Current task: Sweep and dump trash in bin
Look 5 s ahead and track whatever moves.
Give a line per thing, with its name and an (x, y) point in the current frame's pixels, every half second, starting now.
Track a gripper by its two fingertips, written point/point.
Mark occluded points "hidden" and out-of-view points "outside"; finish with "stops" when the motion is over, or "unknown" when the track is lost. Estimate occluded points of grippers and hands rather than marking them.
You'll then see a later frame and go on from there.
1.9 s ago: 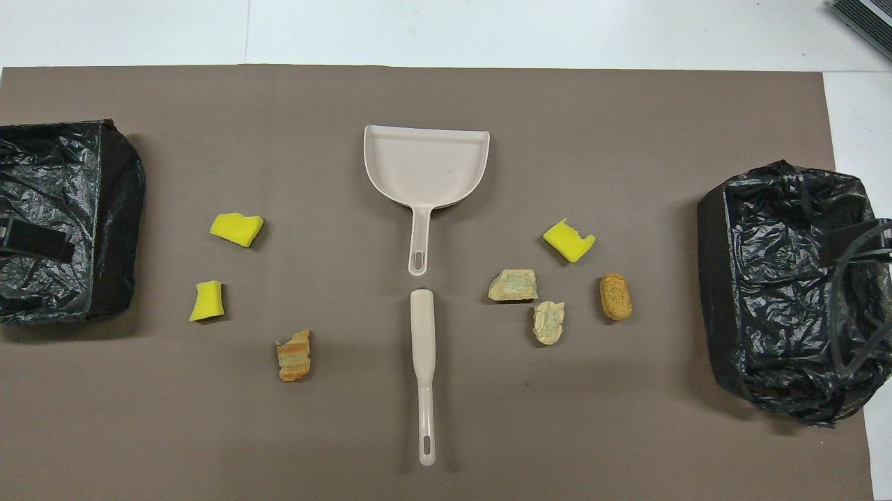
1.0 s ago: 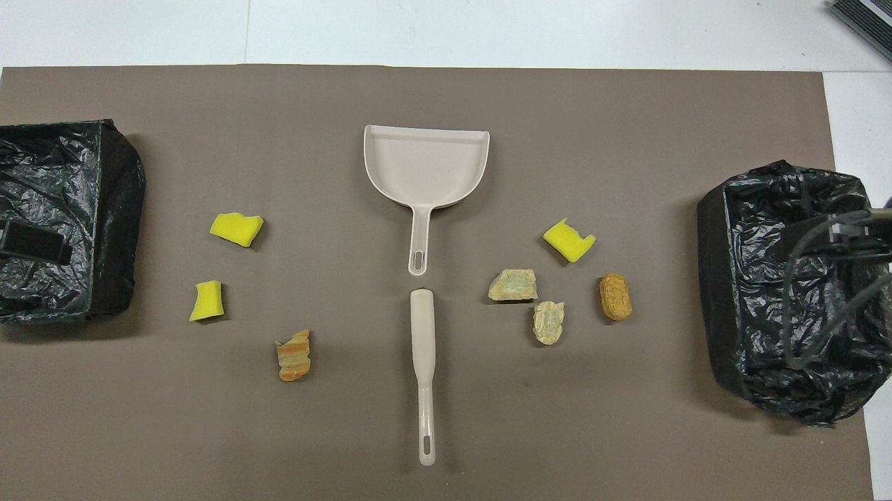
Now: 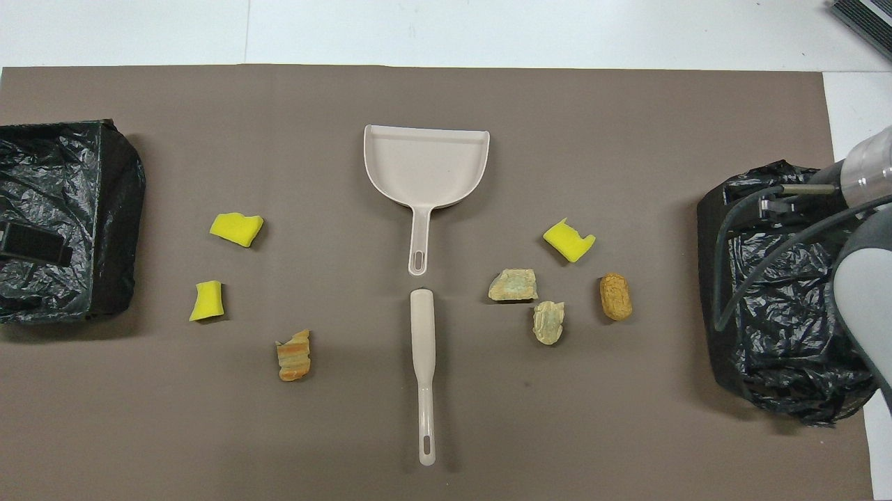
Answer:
beige dustpan: (425, 178) (425, 178) (425, 178) (425, 178) (425, 178) (425, 178) (425, 178) (444, 158) (509, 138) (544, 147) (551, 154)
robot's left gripper: (62, 258)/outside (64, 260)/outside (97, 273)/(22, 267) (174, 286)/(113, 280) (225, 317)/(168, 306) (249, 334)/(195, 320) (280, 343)/(225, 328) (360, 361)/(307, 350) (436, 387)/(385, 380) (439, 404)/(411, 400) (406, 384)/(391, 383)
robot's right gripper: (798, 247)/(724, 242) (675, 195)/(612, 177) (494, 197)/(442, 177) (452, 224)/(402, 211) (438, 237)/(388, 227) (427, 240)/(401, 236) (423, 235)/(406, 233) (451, 215)/(434, 213) (543, 201)/(525, 205) (610, 194)/(597, 207) (618, 188)/(609, 204)

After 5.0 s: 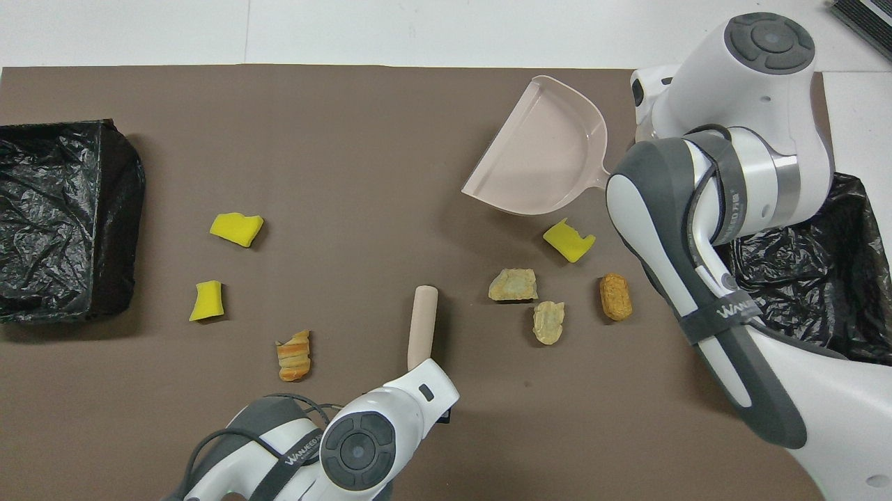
beige dustpan: (551, 154) (544, 156) (497, 203) (469, 231) (440, 252) (438, 252) stops
beige hand brush: (418, 366) (367, 330) (208, 259) (145, 256) (155, 281) (209, 296) (286, 290) (367, 302) (352, 322) (308, 338) (276, 380)
yellow sponge chunk: (237, 228) (237, 228) (237, 228) (237, 228) (237, 228) (249, 227) (325, 210) (376, 220) (382, 229) (382, 231) (376, 235)
small yellow sponge piece: (208, 301) (208, 301) (208, 301) (208, 301) (208, 301) (231, 308) (298, 307) hidden hidden (351, 316) (351, 316)
robot's left gripper: (405, 384)/(390, 382) (307, 322)/(290, 326) (191, 290)/(174, 295) (128, 296)/(112, 302) (175, 315)/(160, 319) (229, 329)/(214, 331) (296, 317)/(282, 317) (372, 339)/(358, 336) (382, 337)/(367, 337) (337, 355)/(322, 363) (303, 399)/(292, 412)
robot's right gripper: (618, 188)/(609, 203) (601, 190)/(594, 206) (559, 206)/(559, 224) (521, 232)/(522, 248) (507, 240)/(507, 256) (502, 242)/(501, 259) (500, 244)/(499, 260) (500, 244)/(498, 261) (500, 244)/(498, 261) (500, 243)/(498, 260) (497, 237)/(498, 254)

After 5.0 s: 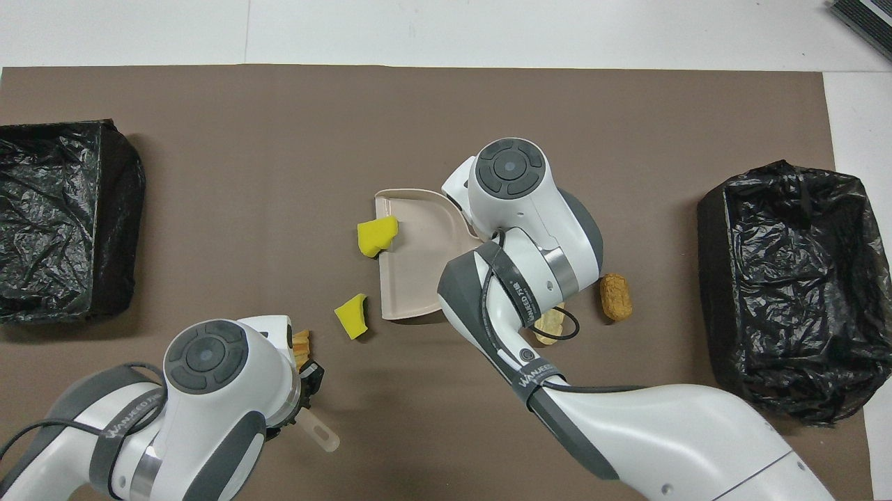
beige dustpan: (432, 252) (431, 256) (431, 256) (431, 256) (431, 256) (431, 256) (431, 255) (433, 251) (433, 250) (433, 250) (483, 221)
beige hand brush: (276, 381) (304, 389) (354, 356) (400, 331) (409, 328) (353, 299) (318, 260) (380, 283) (396, 293) (337, 260) (308, 255)
yellow sponge chunk: (376, 235) (375, 242) (375, 242) (375, 242) (375, 242) (359, 221) (352, 212) (431, 228) (442, 230) (442, 230) (496, 202)
small yellow sponge piece: (351, 316) (351, 316) (381, 298) (433, 267) (446, 259) (446, 259) (447, 259) (451, 258) (453, 257) (453, 257) (505, 236)
orange striped bread piece: (294, 356) (310, 339) (359, 302) (412, 286) (424, 283) (423, 284) (423, 283) (426, 280) (432, 280) (430, 282) (477, 260)
robot's left gripper: (303, 400)/(292, 413) (332, 413)/(319, 422) (372, 379)/(359, 386) (431, 356)/(418, 361) (415, 350)/(401, 355) (336, 312)/(321, 316) (329, 277)/(315, 278) (385, 317)/(371, 315) (373, 310)/(359, 309) (309, 289)/(293, 291) (304, 291)/(288, 293)
robot's right gripper: (497, 237)/(498, 253) (495, 240)/(497, 256) (495, 240)/(497, 256) (496, 240)/(497, 256) (496, 240)/(497, 256) (496, 240)/(498, 256) (500, 242)/(500, 258) (503, 246)/(501, 262) (503, 246)/(502, 262) (505, 244)/(503, 260) (531, 230)/(528, 247)

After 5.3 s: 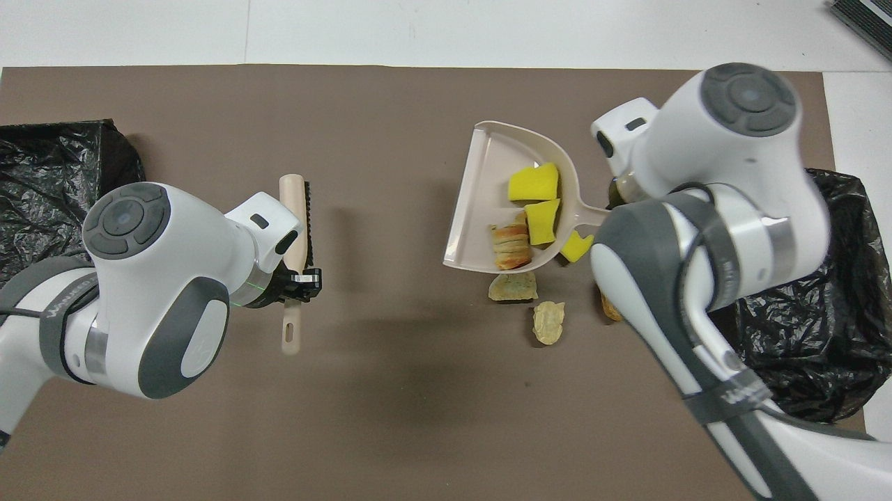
beige dustpan: (517, 200) (707, 202) (841, 238) (830, 259) (840, 272) (868, 276) (839, 250) (703, 194) (519, 155) (411, 171) (400, 192)
beige hand brush: (294, 256) (335, 314) (381, 373) (390, 392) stops
yellow sponge chunk: (534, 182) (712, 184) (846, 213) (769, 231) (754, 238) (756, 239) hidden hidden hidden (757, 239) (757, 239)
small yellow sponge piece: (542, 221) (724, 224) (862, 251) (814, 264) (766, 275) (754, 278) hidden hidden hidden (754, 278) (754, 278)
orange striped bread piece: (510, 244) (689, 247) (831, 277) (789, 290) (754, 303) (746, 306) (746, 306) hidden hidden (746, 306) (746, 306)
robot's left gripper: (305, 293)/(289, 295) (346, 348)/(330, 350) (397, 412)/(382, 414) (405, 424)/(390, 427) (409, 413)/(371, 421) (389, 364)/(334, 384) (307, 316)/(246, 329) (213, 291)/(149, 294) (177, 287)/(111, 284) (178, 286)/(111, 283) (183, 277)/(118, 273)
robot's right gripper: (606, 215)/(602, 234) (808, 210)/(807, 229) outside outside outside outside (873, 231)/(862, 254) (653, 218)/(635, 231) (510, 211)/(491, 216) (422, 242)/(405, 244) (408, 256)/(391, 256)

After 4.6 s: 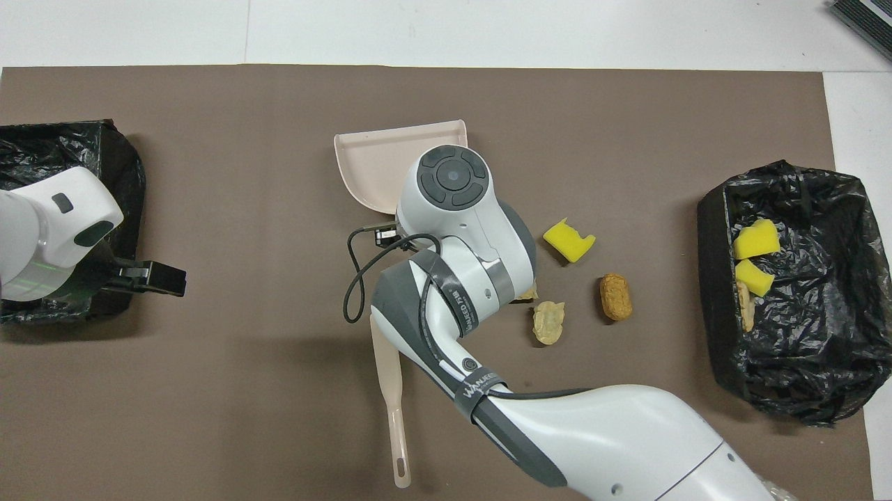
beige dustpan: (404, 177) (399, 194) (397, 195) (397, 195) (397, 195) (397, 195) (397, 195) (397, 195) (391, 189) (351, 147) (344, 156)
beige hand brush: (392, 392) (392, 392) (392, 392) (392, 392) (392, 392) (392, 392) (392, 392) (392, 392) (409, 412) (498, 393) (604, 332)
robot's left gripper: (178, 286)/(111, 283) (185, 273)/(120, 269) (194, 249)/(130, 245) (193, 247)/(129, 243) (236, 229)/(177, 223) (358, 214)/(303, 215) (410, 241)/(358, 245) (421, 256)/(381, 260) (401, 250)/(384, 251) (342, 211)/(325, 209) (305, 225)/(290, 216)
robot's right gripper: (420, 243)/(403, 244) (408, 255)/(391, 255) (426, 251)/(374, 251) (469, 321)/(406, 324) (441, 437)/(382, 448) (427, 428)/(374, 437) (411, 437)/(375, 444) (402, 441)/(387, 444) (423, 469)/(408, 473) (521, 453)/(504, 456) (638, 374)/(621, 374)

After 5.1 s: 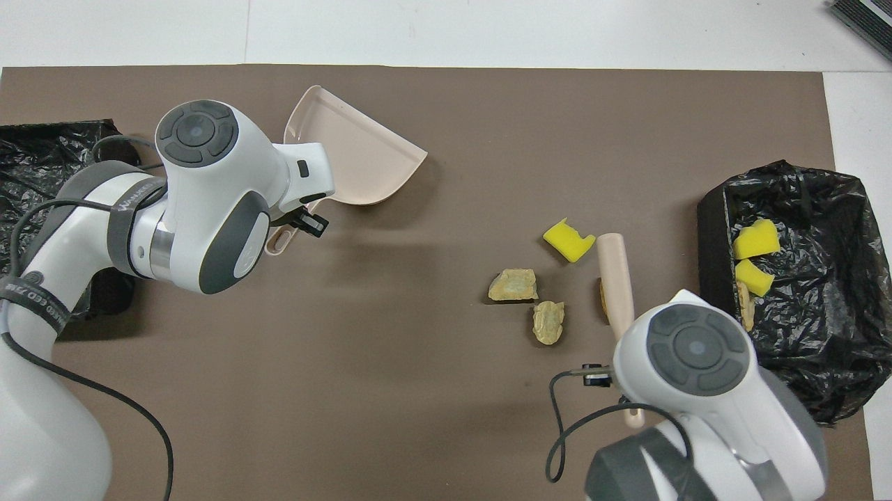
beige dustpan: (344, 159) (340, 212) (347, 251) (371, 270) (387, 290) (393, 305) stops
beige hand brush: (622, 321) (663, 297) (602, 299) (550, 306) (617, 287) (580, 292) (510, 306) (462, 311) (446, 306) (521, 340) (533, 367)
notched yellow sponge piece: (567, 241) (566, 241) (559, 241) (542, 237) (541, 238) (535, 237) (480, 229) (454, 229) (446, 222) (476, 224) (488, 225)
pale wedge-shaped food scrap: (513, 285) (513, 285) (513, 285) (503, 283) (493, 281) (492, 281) (467, 276) (431, 273) (421, 271) (441, 269) (450, 273)
pale oval food scrap: (548, 321) (548, 321) (548, 321) (525, 330) (520, 335) (520, 335) (494, 353) hidden hidden (486, 341) (486, 341)
brown nugget: (615, 296) (612, 297) (591, 300) (543, 304) (531, 304) (530, 303) (488, 313) (456, 319) (446, 320) (450, 321) (451, 327)
robot's left gripper: (299, 232)/(285, 221) (268, 251)/(260, 236) (274, 276)/(272, 259) (303, 294)/(301, 277) (307, 308)/(305, 291) (314, 324)/(312, 306) stops
robot's right gripper: (654, 362)/(636, 362) (665, 345)/(650, 346) (590, 353)/(576, 356) (570, 356)/(556, 359) (646, 338)/(631, 340) (592, 341)/(578, 343) (517, 355)/(504, 356) (458, 364)/(445, 363) (468, 374)/(454, 373) (569, 435)/(553, 433) (518, 432)/(504, 429)

